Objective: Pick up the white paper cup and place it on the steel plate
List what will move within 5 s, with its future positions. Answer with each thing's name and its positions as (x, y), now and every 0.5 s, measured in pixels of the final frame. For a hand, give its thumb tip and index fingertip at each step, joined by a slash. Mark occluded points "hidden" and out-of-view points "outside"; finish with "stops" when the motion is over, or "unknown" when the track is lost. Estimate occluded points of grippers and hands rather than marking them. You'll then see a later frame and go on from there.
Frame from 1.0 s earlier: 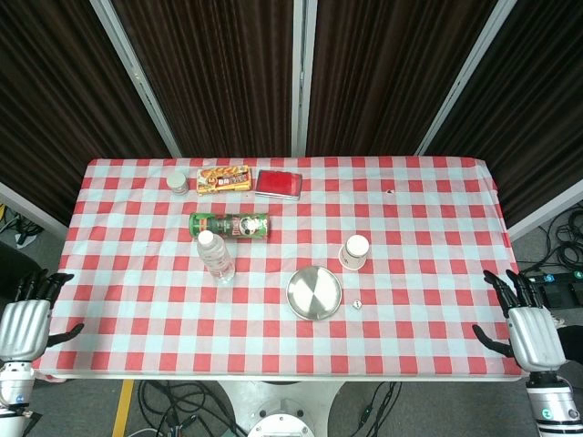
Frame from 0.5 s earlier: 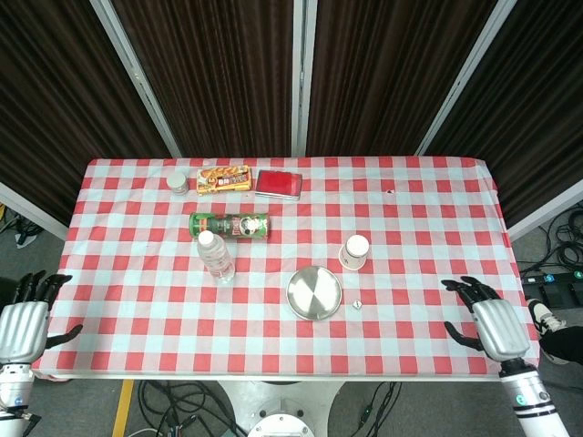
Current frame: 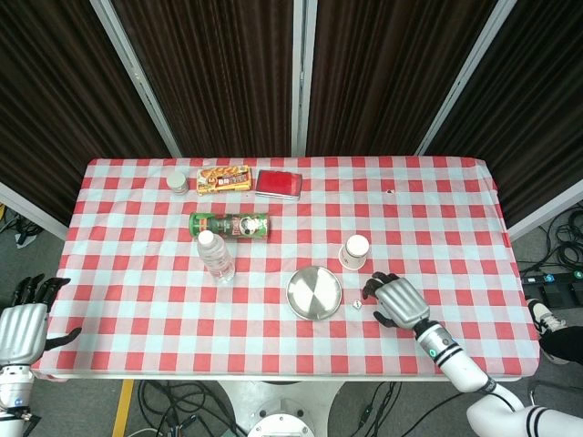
white paper cup: (354, 252) (354, 252) (354, 252) (354, 252) (354, 252) (354, 252) (350, 251) (335, 264) (318, 289) (314, 291) (317, 285)
small white die: (357, 304) (357, 304) (353, 302) (326, 295) (314, 288) (312, 286) (312, 286) (312, 286) hidden hidden hidden
right robot hand: (374, 313)/(363, 297) (362, 307)/(353, 294) (355, 307)/(349, 298) (330, 301)/(321, 291) (346, 276)/(334, 249) (367, 265)/(360, 225) (354, 264)/(350, 234) (336, 275)/(329, 251) (321, 300)/(309, 276) (317, 303)/(304, 279) (319, 295)/(307, 272)

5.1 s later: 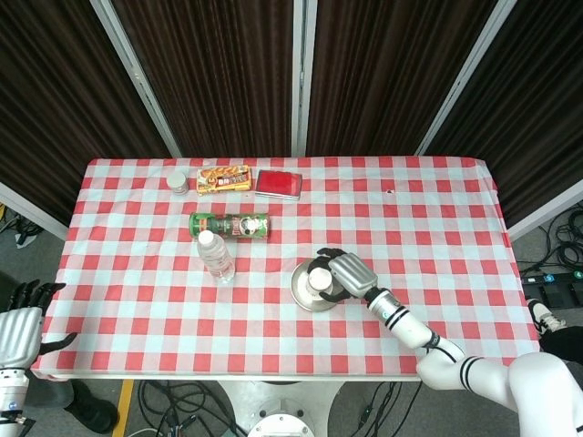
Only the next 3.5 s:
white paper cup: (318, 283) (318, 282) (316, 285) (312, 290) (313, 288) (317, 276) (341, 252) (353, 246)
round steel plate: (317, 285) (315, 292) (314, 295) (311, 295) (310, 295) (311, 291) (313, 286) (313, 286)
right robot hand: (320, 293)/(308, 270) (321, 291)/(309, 270) (319, 295)/(306, 272) (315, 300)/(301, 278) (316, 298)/(303, 276) (319, 286)/(307, 263) (344, 263)/(336, 234) (403, 267)/(398, 228)

